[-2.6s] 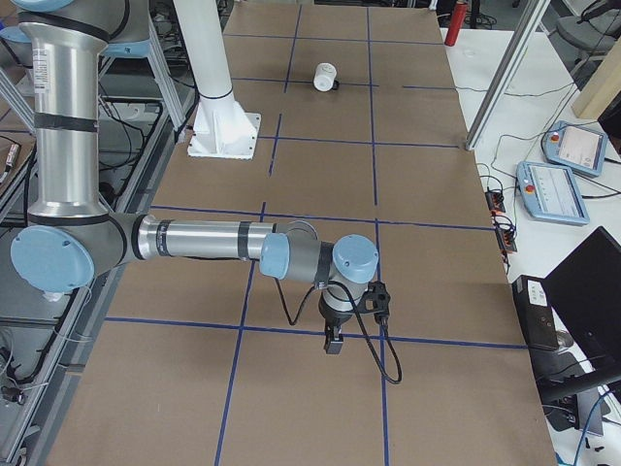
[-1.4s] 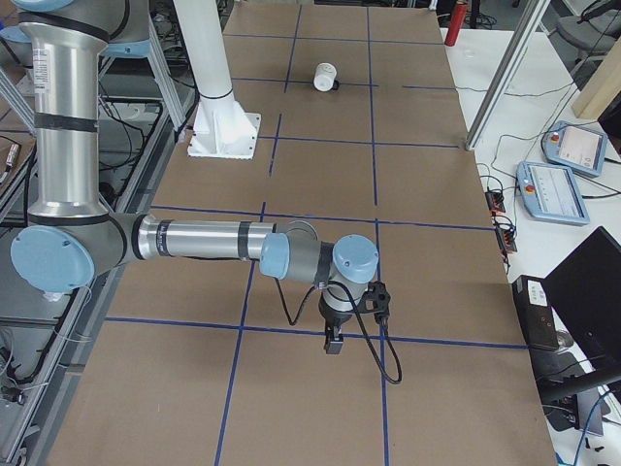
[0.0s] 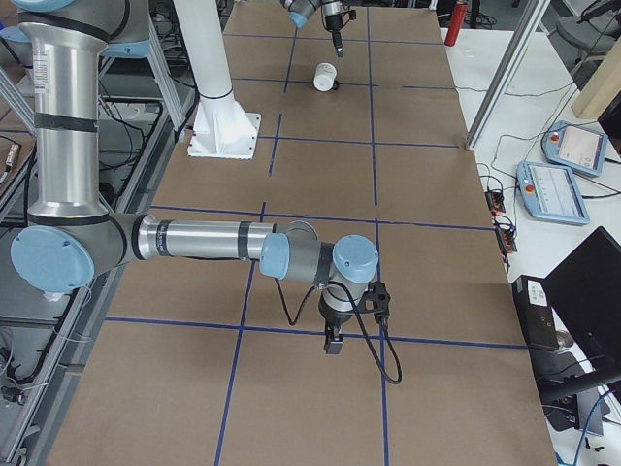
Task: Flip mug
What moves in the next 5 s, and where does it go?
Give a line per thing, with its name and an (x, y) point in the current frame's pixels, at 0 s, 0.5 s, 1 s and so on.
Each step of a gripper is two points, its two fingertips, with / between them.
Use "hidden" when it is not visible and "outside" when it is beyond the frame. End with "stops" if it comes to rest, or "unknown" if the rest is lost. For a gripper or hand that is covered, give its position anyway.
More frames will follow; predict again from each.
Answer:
white mug with black handle: (325, 77) (325, 77) (325, 77) (325, 77) (325, 77) (324, 77) (326, 81) (331, 87) (334, 100) (338, 113) (339, 122)
robot's left gripper: (336, 59)/(337, 61) (332, 68)/(333, 66) (329, 67)/(328, 62) (326, 72)/(325, 65) (326, 76)/(325, 69) (323, 77)/(323, 76) (320, 81)/(320, 80) (332, 89)/(333, 89) (346, 102)/(347, 102) (351, 118)/(352, 118) (342, 132)/(343, 133)

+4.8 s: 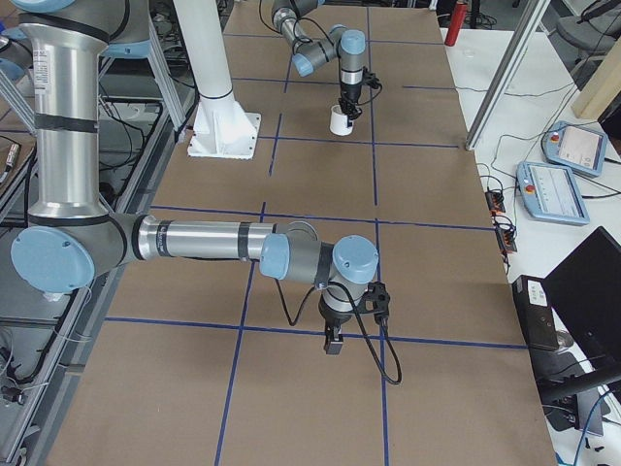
white mug with black handle: (341, 120) (336, 124) (332, 128) stops
robot's left gripper: (347, 128)/(347, 128) (337, 136)/(337, 137) (333, 138)/(336, 142) (329, 123)/(339, 133) (337, 88)/(345, 98) (355, 47)/(355, 57) (363, 3)/(356, 14) outside stops

